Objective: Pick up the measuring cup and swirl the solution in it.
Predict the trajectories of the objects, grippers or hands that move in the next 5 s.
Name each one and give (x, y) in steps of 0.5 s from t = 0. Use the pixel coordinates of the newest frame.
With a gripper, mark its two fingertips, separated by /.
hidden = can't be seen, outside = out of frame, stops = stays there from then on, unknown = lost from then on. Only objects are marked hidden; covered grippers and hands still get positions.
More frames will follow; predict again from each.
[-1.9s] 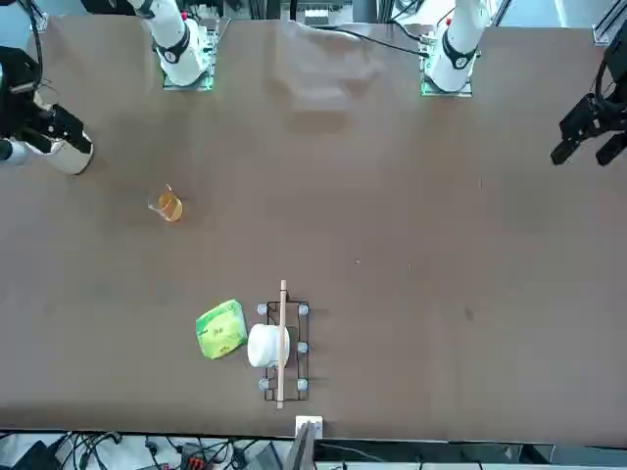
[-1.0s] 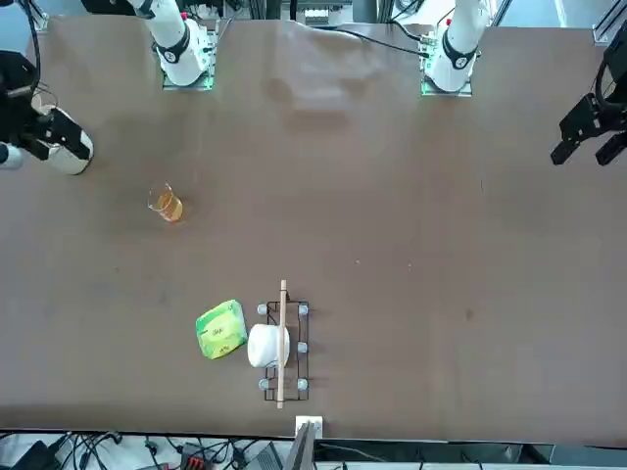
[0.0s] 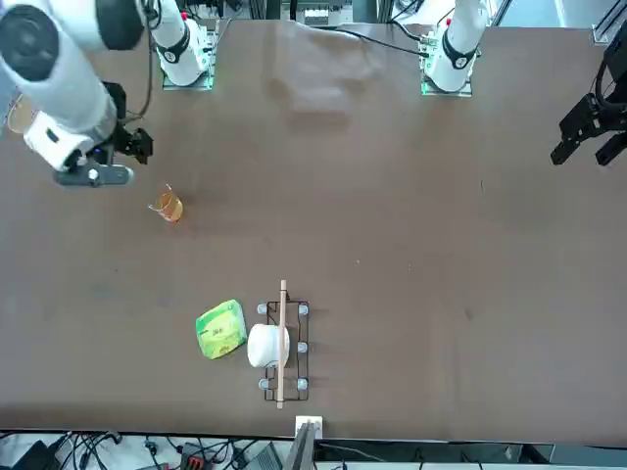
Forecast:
left gripper: (145, 162)/(108, 164) (179, 188)/(149, 189) (185, 192)/(156, 192) (191, 196)/(163, 196) (189, 198)/(162, 197) (188, 200)/(162, 199) (186, 201)/(162, 200) stops

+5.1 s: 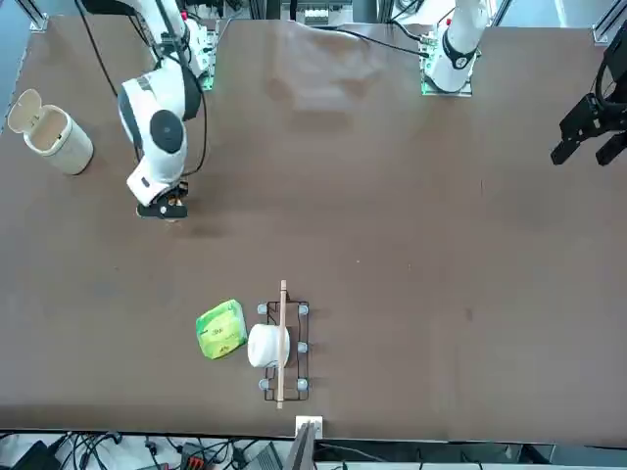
left gripper: (181, 201)/(162, 197) (176, 196)/(160, 198) (171, 191)/(159, 200) (169, 190)/(158, 202) (169, 192)/(159, 204) (169, 192)/(159, 204) (167, 188)/(156, 200) (167, 190)/(157, 202) (174, 195)/(164, 207) (178, 189)/(167, 201) (165, 187)/(154, 199)

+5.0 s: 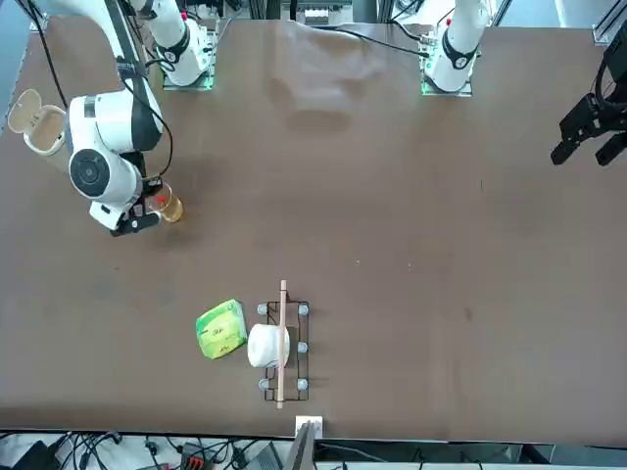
left gripper: (165, 187)/(154, 199) (167, 194)/(157, 206) (172, 194)/(162, 206) (170, 188)/(160, 200) (161, 189)/(151, 201) (162, 194)/(153, 205) (166, 189)/(155, 201) (165, 186)/(154, 197) (161, 188)/(151, 200) (166, 192)/(156, 204) (177, 193)/(164, 203)

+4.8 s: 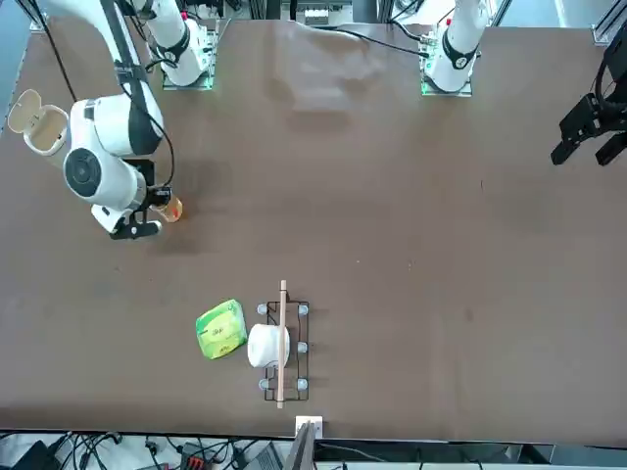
left gripper: (172, 193)/(162, 205) (181, 193)/(167, 202) (183, 197)/(164, 199) (184, 201)/(163, 198) (187, 205)/(161, 200) (187, 206)/(159, 204) (179, 204)/(150, 205) (150, 197)/(117, 199) (122, 190)/(85, 193) (101, 181)/(61, 181) (85, 165)/(44, 162)

